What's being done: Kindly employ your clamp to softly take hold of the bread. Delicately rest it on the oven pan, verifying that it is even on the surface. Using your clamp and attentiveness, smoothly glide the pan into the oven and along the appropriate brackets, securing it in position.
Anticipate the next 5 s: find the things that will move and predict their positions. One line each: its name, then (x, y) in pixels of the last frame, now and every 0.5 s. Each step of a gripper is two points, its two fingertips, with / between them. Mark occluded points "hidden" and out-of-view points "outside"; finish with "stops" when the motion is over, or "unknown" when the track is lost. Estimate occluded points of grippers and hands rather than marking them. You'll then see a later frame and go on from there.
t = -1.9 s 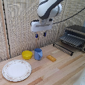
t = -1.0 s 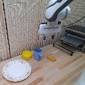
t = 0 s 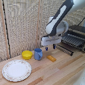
golden bread loaf: (51, 58) (51, 58) (51, 58) (51, 58) (52, 56) (55, 50) (57, 45) (57, 41) (56, 38) (57, 35) (59, 33)
gripper: (54, 48)/(48, 49) (56, 52)/(50, 54) (55, 55)/(49, 57) (54, 56)/(48, 58) (53, 57)/(49, 58) (55, 51)/(51, 52) (58, 44)/(54, 45) (60, 40)/(54, 41) (58, 38)/(53, 38) (60, 34)/(55, 34) (62, 32)/(58, 32)

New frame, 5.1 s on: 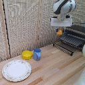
golden bread loaf: (60, 32) (63, 32) (66, 32) (70, 33) (73, 36) (72, 35) (71, 39) stops
gripper: (63, 32)/(58, 32) (67, 32)/(62, 32) (70, 32)/(65, 32) (74, 33)/(70, 32) (77, 35)/(73, 35) (76, 35)/(72, 35) (76, 35)/(70, 34) (75, 31)/(69, 30) (73, 26)/(66, 26) (70, 24)/(62, 24) (69, 25)/(61, 26)

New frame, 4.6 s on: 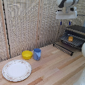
gripper: (70, 24)/(62, 25) (68, 26)/(61, 27) (63, 28)/(56, 29) (62, 28)/(54, 31) (60, 28)/(53, 31) (59, 28)/(53, 32) (60, 27)/(54, 32) (60, 27)/(56, 33) (60, 29)/(57, 35) (59, 32)/(56, 38) (63, 35)/(60, 41)

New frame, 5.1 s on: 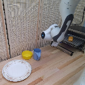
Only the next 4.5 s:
gray ribbed oven pan: (72, 40) (72, 40) (72, 40) (72, 40) (73, 40) (74, 39) (75, 38) (76, 37) (78, 36) (79, 36)
gripper: (64, 36)/(62, 41) (68, 38)/(65, 44) (68, 39)/(66, 45) (67, 42)/(67, 43) (67, 41)/(67, 43) (68, 39)/(68, 40) (69, 39)/(68, 40) (71, 39)/(70, 40) (74, 38)/(73, 39) (75, 37)/(73, 39)

